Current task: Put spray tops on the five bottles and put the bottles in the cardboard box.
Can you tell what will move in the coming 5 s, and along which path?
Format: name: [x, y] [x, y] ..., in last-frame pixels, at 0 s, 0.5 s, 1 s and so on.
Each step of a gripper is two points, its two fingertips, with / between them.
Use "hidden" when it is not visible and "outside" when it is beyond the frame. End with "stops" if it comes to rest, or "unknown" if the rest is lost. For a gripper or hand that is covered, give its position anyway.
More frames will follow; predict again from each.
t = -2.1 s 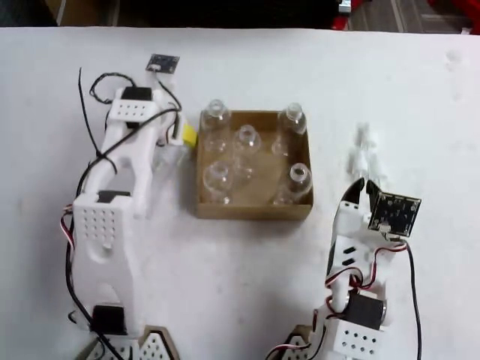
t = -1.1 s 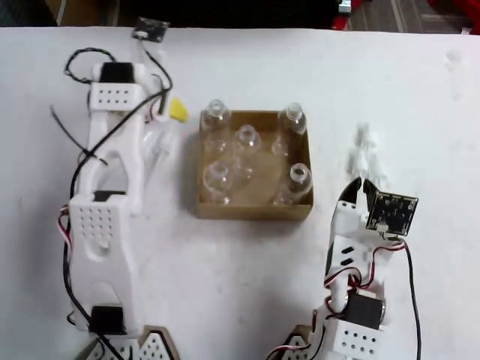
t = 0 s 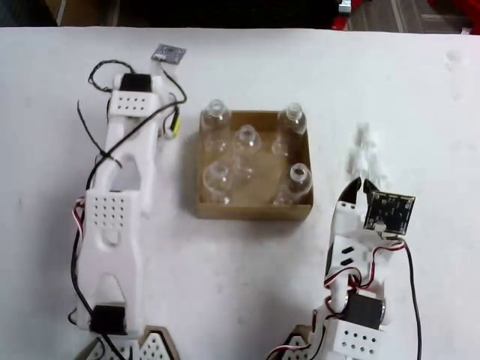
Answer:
white spray top with tube: [158, 148] hidden hidden [127, 109] [129, 126] [129, 130] [129, 94] [191, 30] [201, 30] [211, 30] [210, 31]
left gripper: [159, 137]/[173, 138] [160, 125]/[175, 127] [144, 93]/[161, 93] [126, 104]/[146, 105] [125, 119]/[147, 121] [122, 117]/[148, 119] [119, 69]/[146, 65] [181, 6]/[208, 7] [192, 7]/[217, 8] [203, 8]/[226, 9] [200, 10]/[223, 10]

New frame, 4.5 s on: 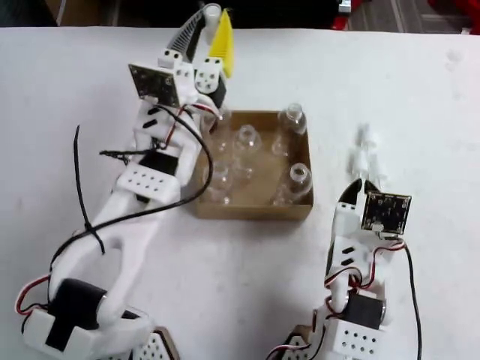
white spray top with tube: [211, 30] [210, 31] [208, 36] [208, 49] [212, 72] [218, 98] [220, 106] stops
left gripper: [203, 8]/[226, 9] [200, 10]/[223, 10] [199, 16]/[221, 17] [199, 30]/[221, 32] [204, 50]/[230, 53] [211, 72]/[243, 77] [197, 57]/[234, 64] [130, 84]/[173, 88] [110, 116]/[147, 128] [115, 122]/[150, 141] [122, 125]/[157, 146]

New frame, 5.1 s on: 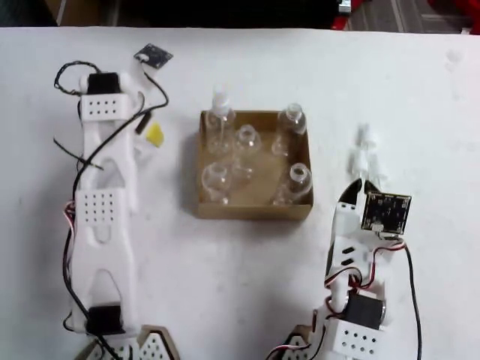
white spray top with tube: [135, 151] hidden hidden hidden hidden [101, 131] [92, 134] [110, 138] [134, 142] [158, 146] [210, 111]
left gripper: [124, 126]/[159, 147] [128, 127]/[153, 142] [133, 129]/[147, 137] [130, 121]/[145, 127] [125, 111]/[144, 116] [100, 115]/[124, 119] [84, 117]/[107, 115] [97, 117]/[120, 117] [117, 116]/[141, 120] [138, 115]/[162, 122] [199, 85]/[222, 92]

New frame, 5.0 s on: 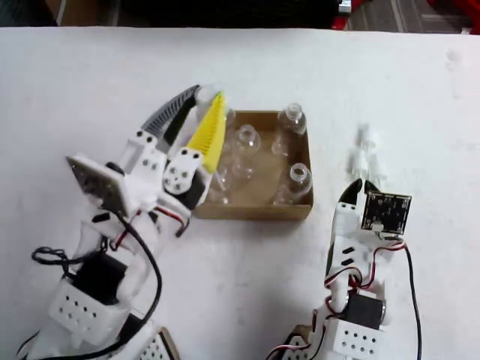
white spray top with tube: [210, 111] [216, 109] [221, 106] [221, 116] [220, 126] [220, 136] [219, 150] [219, 159] [220, 161] stops
left gripper: [199, 85]/[222, 92] [209, 82]/[231, 89] [218, 79]/[240, 87] [218, 91]/[239, 98] [218, 102]/[238, 110] [217, 114]/[238, 121] [217, 130]/[236, 136] [214, 138]/[237, 146] [207, 136]/[241, 146] [199, 133]/[244, 147] [153, 161]/[199, 168]

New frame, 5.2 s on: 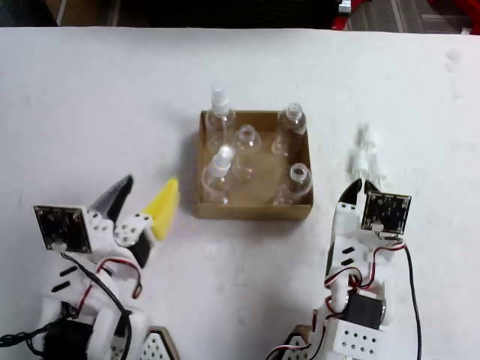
white spray top with tube: [366, 145] [366, 145] [366, 145] [366, 145] [366, 145] [366, 145] [366, 145] [366, 145] [366, 145] [366, 145] [374, 115]
left gripper: [131, 175]/[176, 178] [135, 178]/[178, 180] [139, 181]/[180, 182] [144, 183]/[183, 184] [149, 184]/[188, 187] [150, 187]/[188, 190] [150, 188]/[188, 193] [151, 188]/[189, 193] [154, 189]/[192, 194] [158, 190]/[195, 196] [158, 190]/[186, 195]
right gripper: [361, 178]/[367, 179] [361, 178]/[367, 179] [361, 177]/[367, 178] [361, 176]/[367, 177] [360, 175]/[365, 176] [372, 157]/[379, 157] [378, 142]/[391, 141] [367, 139]/[389, 139] [364, 137]/[382, 138] [361, 136]/[375, 137] [366, 97]/[385, 99]

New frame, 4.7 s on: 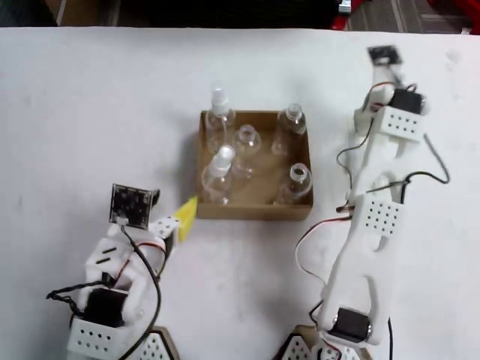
white spray top with tube: [366, 145] [379, 95] [393, 45] [366, 73] [337, 93] [302, 78] [267, 62] [266, 59] [265, 55] [267, 54] [254, 70]
left gripper: [159, 190]/[197, 196] [158, 189]/[180, 193] [157, 189]/[163, 191] [157, 189]/[163, 191] [157, 189]/[163, 190] [157, 189]/[163, 190] [157, 189]/[163, 190] stops
right gripper: [359, 135]/[372, 137] [371, 71]/[393, 74] [383, 7]/[414, 12] [354, 45]/[385, 49] [324, 73]/[354, 76] [288, 63]/[317, 63] [252, 52]/[279, 50] [252, 47]/[277, 45] [253, 43]/[276, 41] [255, 42]/[279, 40] [242, 61]/[265, 56]

